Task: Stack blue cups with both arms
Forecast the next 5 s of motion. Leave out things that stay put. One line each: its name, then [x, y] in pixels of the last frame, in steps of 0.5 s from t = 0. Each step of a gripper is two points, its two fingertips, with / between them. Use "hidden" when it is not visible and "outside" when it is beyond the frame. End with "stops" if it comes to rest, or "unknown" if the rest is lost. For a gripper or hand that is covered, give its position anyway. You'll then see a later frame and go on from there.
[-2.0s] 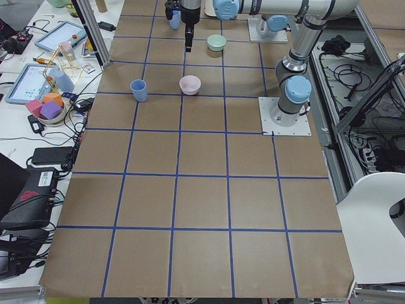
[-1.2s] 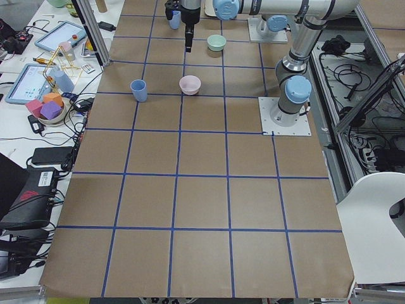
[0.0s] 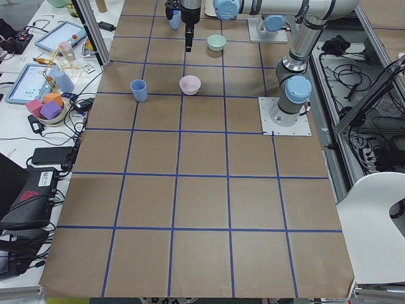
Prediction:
blue cup: [139, 91] [139, 91] [139, 91] [139, 91] [139, 91] [140, 89] [140, 84] [156, 74] [179, 61] [195, 53] [198, 55]
blue cup: [174, 19] hidden [174, 19] [174, 19] [174, 19] [174, 19] [174, 19] [174, 16] [174, 13] [175, 10] [176, 8]
robot's left gripper: [188, 52]/[189, 40] [179, 56]/[180, 43] [150, 69]/[152, 56] [140, 80]/[143, 68] [139, 84]/[143, 74] [140, 85]/[143, 79] [141, 82]/[141, 81] [154, 59]/[155, 59] [178, 49]/[178, 49] [196, 47]/[196, 47] [198, 51]/[198, 50]
robot's right gripper: outside outside [174, 1]/outside [173, 6]/outside [174, 8]/[172, 2] [173, 12]/[172, 6] [174, 16]/[173, 11] [177, 17]/[176, 15] [178, 14]/[178, 14] [176, 7]/[176, 7] [176, 6]/[176, 6]

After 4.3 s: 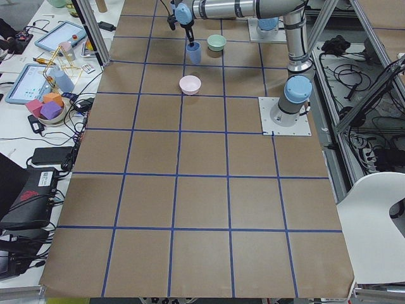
blue cup: [194, 53] [197, 54] [200, 56] stops
blue cup: [175, 10] [175, 9] [176, 8] [179, 6] [184, 4] [190, 4] [193, 15] [196, 27] [198, 38] [200, 43] [201, 47]
robot's left gripper: [193, 47]/[192, 46] [199, 50]/[198, 49] [199, 53]/[197, 50] [200, 48]/[197, 39] [197, 36]/[193, 26] [182, 42]/[184, 30] [182, 49]/[184, 37] [187, 50]/[189, 38] stops
robot's right gripper: [177, 9]/[177, 9] [176, 6]/[176, 6] [176, 6]/[176, 5] [176, 1]/[176, 0] outside outside [192, 11]/[192, 11] [195, 27]/[195, 26] [198, 36]/[198, 36] [200, 38]/[200, 38] [202, 40]/[202, 39]

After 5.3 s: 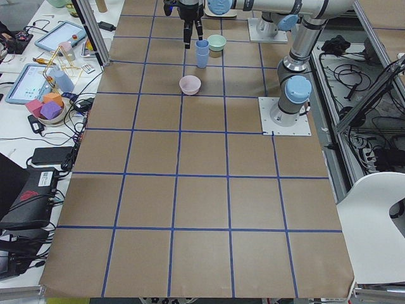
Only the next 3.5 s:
robot's right gripper: [201, 41]/[200, 35] [190, 23]/[189, 14] outside outside outside outside stops

